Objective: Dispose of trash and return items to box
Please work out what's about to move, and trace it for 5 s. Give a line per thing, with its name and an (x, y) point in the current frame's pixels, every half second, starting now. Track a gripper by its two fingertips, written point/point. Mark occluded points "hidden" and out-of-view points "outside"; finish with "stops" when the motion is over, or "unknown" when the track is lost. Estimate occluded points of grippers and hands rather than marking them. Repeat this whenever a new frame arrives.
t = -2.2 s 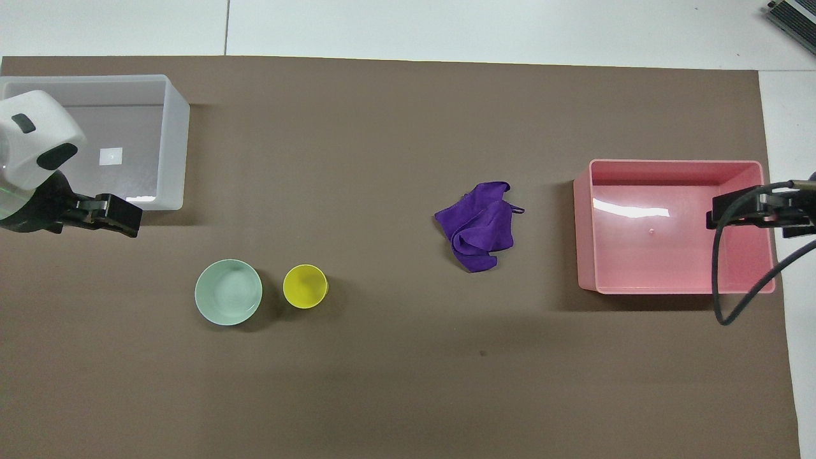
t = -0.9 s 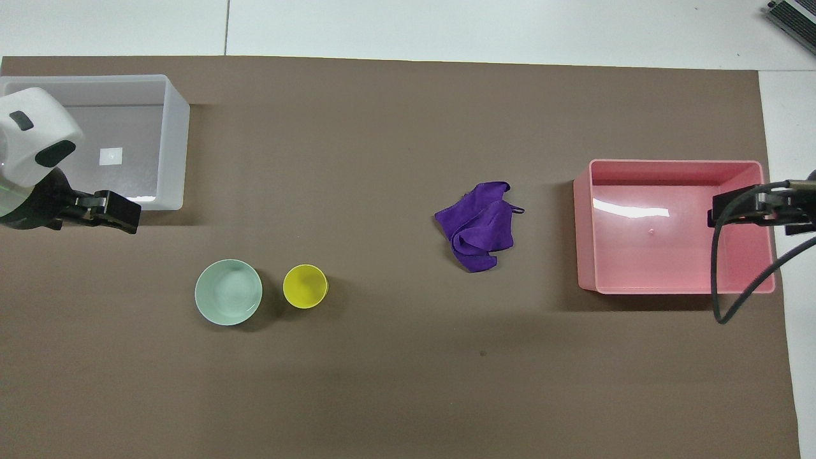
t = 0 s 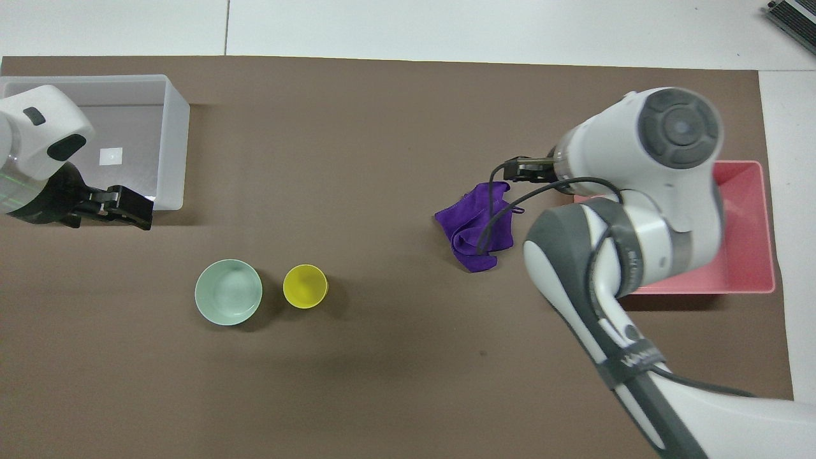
pale green bowl: (228, 292) (228, 292) (228, 292) (228, 292) (227, 293) (224, 296) (171, 254) (114, 193) (105, 169) (116, 174) (120, 172)
purple cloth: (478, 226) (478, 226) (490, 223) (539, 216) (621, 212) (678, 213) (665, 222) (653, 228) stops
robot's left gripper: (161, 226)/(98, 225) (231, 272)/(175, 270) (266, 271)/(217, 287) (267, 261)/(227, 285) (255, 275)/(250, 278) (246, 275)/(245, 275) (179, 227)/(178, 227) (128, 169)/(127, 169) (134, 177)/(132, 177) (148, 177)/(113, 170) (161, 169)/(107, 156)
robot's right gripper: (532, 183)/(485, 180) (511, 205)/(474, 204) (494, 208)/(492, 208) (542, 189)/(539, 188) (664, 177)/(661, 176) (692, 197)/(689, 196) (674, 209)/(663, 207) (686, 202)/(639, 196) (734, 193)/(674, 185) (805, 218)/(732, 206) (812, 225)/(738, 213)

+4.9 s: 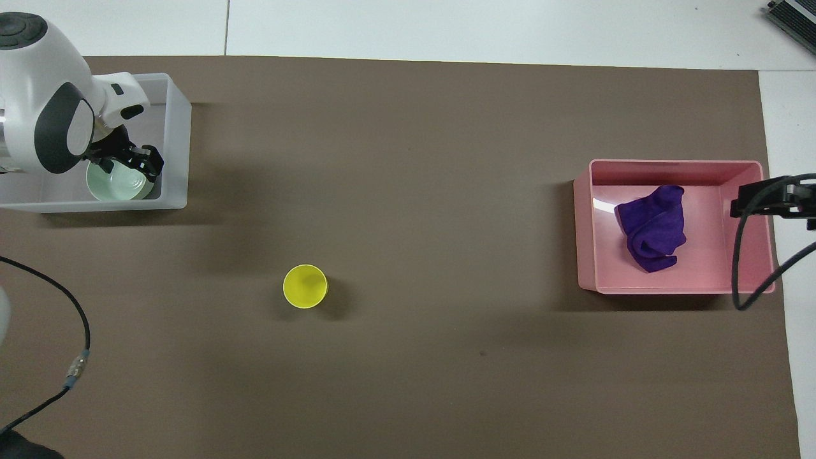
yellow cup: (305, 287) (305, 287) (305, 287) (305, 288) (302, 291) (262, 250) (202, 218) (104, 176) (106, 178) stops
robot's left gripper: (158, 168)/(105, 156) (244, 202)/(193, 187) (293, 282)/(249, 263) (299, 290)/(263, 274) (293, 287)/(291, 287) (240, 241)/(238, 241) (91, 187)/(89, 187) (81, 166)/(79, 165) (84, 174)/(81, 174) (98, 176)/(61, 164) (80, 198)/(24, 189)

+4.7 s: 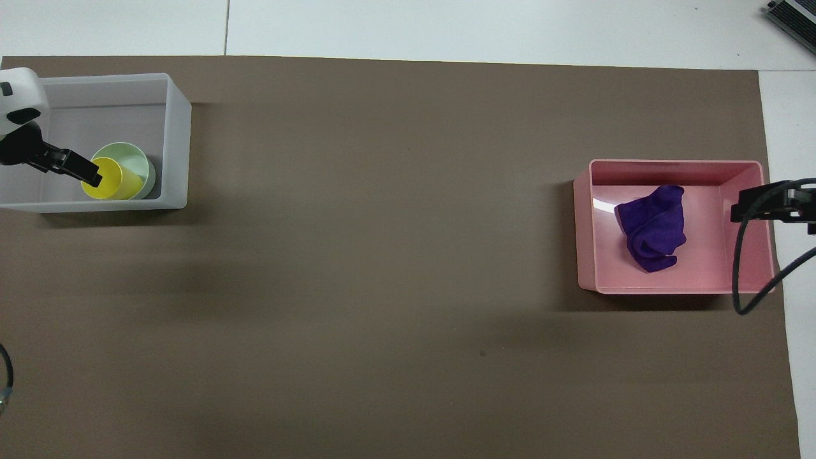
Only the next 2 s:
robot's left gripper: (93, 180)/(45, 166) (67, 206)/(3, 202) (62, 230)/outside (57, 251)/outside (66, 246)/outside

